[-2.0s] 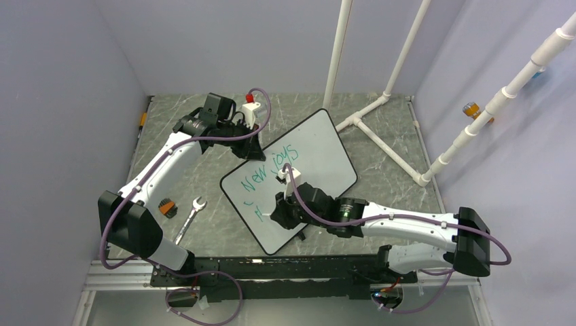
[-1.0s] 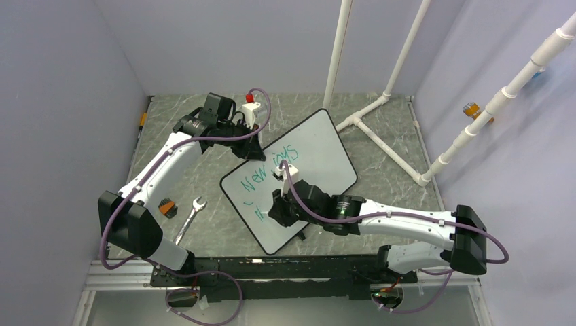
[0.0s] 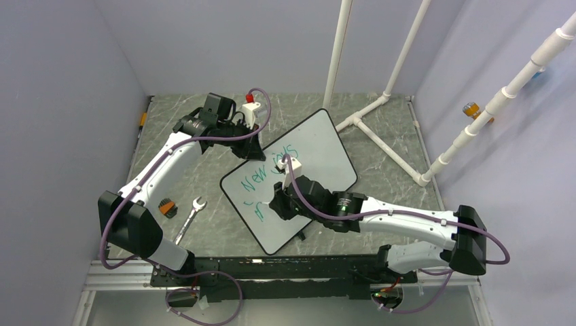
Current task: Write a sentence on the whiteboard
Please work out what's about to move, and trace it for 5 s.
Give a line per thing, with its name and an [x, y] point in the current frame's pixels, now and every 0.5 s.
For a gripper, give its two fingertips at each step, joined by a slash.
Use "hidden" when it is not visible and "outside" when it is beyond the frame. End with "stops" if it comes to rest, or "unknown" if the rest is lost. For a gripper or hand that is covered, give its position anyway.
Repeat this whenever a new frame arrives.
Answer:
white marker pen: [273, 205] [277, 210] [281, 213] [285, 205] [284, 200] [282, 197] [281, 202] [286, 205] [290, 203] [295, 193] [296, 189]
robot's right gripper: [271, 203]/[273, 202] [277, 211]/[279, 210] [280, 213]/[282, 211] [284, 204]/[286, 202] [283, 195]/[286, 193] [279, 196]/[282, 195] [279, 201]/[281, 200] [284, 206]/[286, 204] [290, 202]/[292, 201] [293, 192]/[296, 191] [296, 186]/[298, 185]

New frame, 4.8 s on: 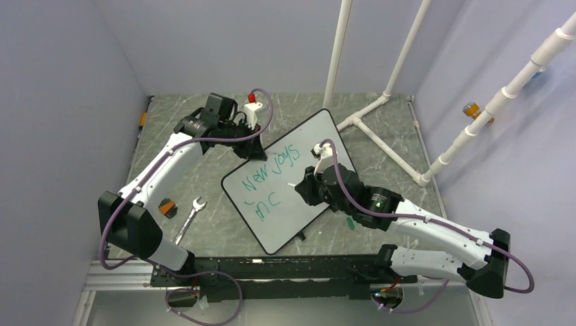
white marker pen: [299, 188] [293, 190] [290, 195] [288, 197] [291, 202] [295, 201] [293, 195] [291, 193] [290, 195] [295, 191] [308, 184]
robot's right gripper: [297, 187]/[299, 186] [291, 189]/[293, 188] [288, 193]/[290, 192] [286, 196]/[288, 195] [289, 200]/[291, 199] [294, 199]/[296, 198] [291, 192]/[293, 191] [289, 192]/[292, 191] [287, 194]/[290, 192] [294, 188]/[296, 187] [307, 182]/[309, 182]

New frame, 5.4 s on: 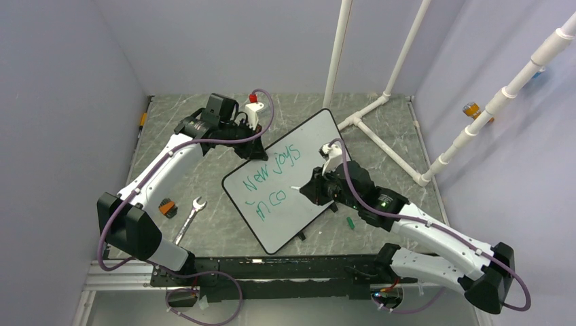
white marker pen: [302, 191] [300, 192] [298, 190] [299, 192] [300, 193] [298, 190] [298, 184] [301, 188] [303, 190] [301, 185] [301, 179]
robot's right gripper: [301, 189]/[303, 188] [297, 189]/[299, 188] [296, 188]/[299, 187] [298, 190]/[300, 189] [299, 192]/[301, 191] [296, 188]/[298, 187] [297, 181]/[299, 180] [301, 187]/[304, 187] [302, 188]/[304, 187] [299, 183]/[301, 182] [299, 176]/[301, 175]

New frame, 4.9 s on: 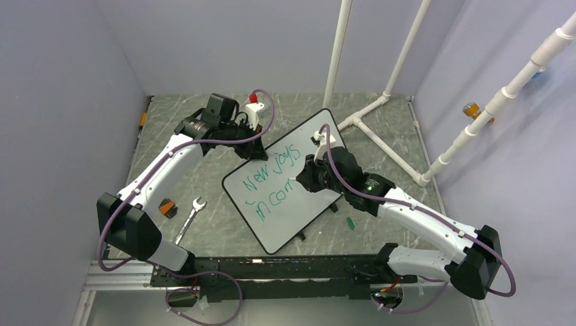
white marker pen: [300, 179] [304, 180] [308, 187] [309, 179] [310, 173] [308, 175] [308, 178] [309, 181] [308, 181] [306, 177] [304, 174]
robot's right gripper: [298, 177]/[301, 176] [302, 177]/[304, 177] [306, 185]/[308, 185] [308, 179]/[310, 178] [309, 170]/[312, 170] [307, 172]/[309, 172] [306, 176]/[309, 175] [308, 180]/[310, 180] [309, 180]/[311, 179] [303, 171]/[305, 171] [303, 171]/[305, 171]

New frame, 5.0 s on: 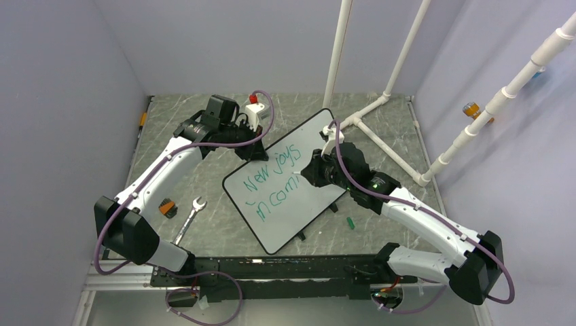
white marker pen: [304, 174] [307, 173] [311, 172] [312, 173] [314, 178] [313, 177] [312, 171] [314, 170] [317, 173] [320, 175] [322, 173]
robot's right gripper: [303, 171]/[305, 171] [306, 170]/[309, 169] [310, 169]/[313, 169] [310, 170]/[313, 170] [313, 178]/[315, 178] [312, 177]/[315, 176] [310, 168]/[312, 168] [312, 167]/[314, 166] [315, 173]/[317, 173] [318, 174]/[320, 174] [321, 172]/[323, 172]

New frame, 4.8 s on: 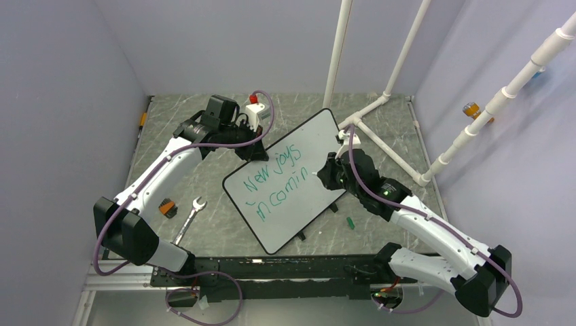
white marker pen: [321, 176] [323, 169] [322, 165] [320, 163] [318, 163] [318, 165] [319, 168] [320, 167] [320, 164] [321, 166] [324, 175]
robot's right gripper: [320, 173]/[322, 173] [322, 166]/[325, 166] [321, 163]/[323, 163] [318, 161]/[320, 161] [315, 161]/[317, 161] [315, 164]/[317, 164] [316, 168]/[319, 168] [320, 168]/[322, 168] [319, 161]/[321, 161] [319, 163]/[321, 163] [322, 175]/[324, 174]

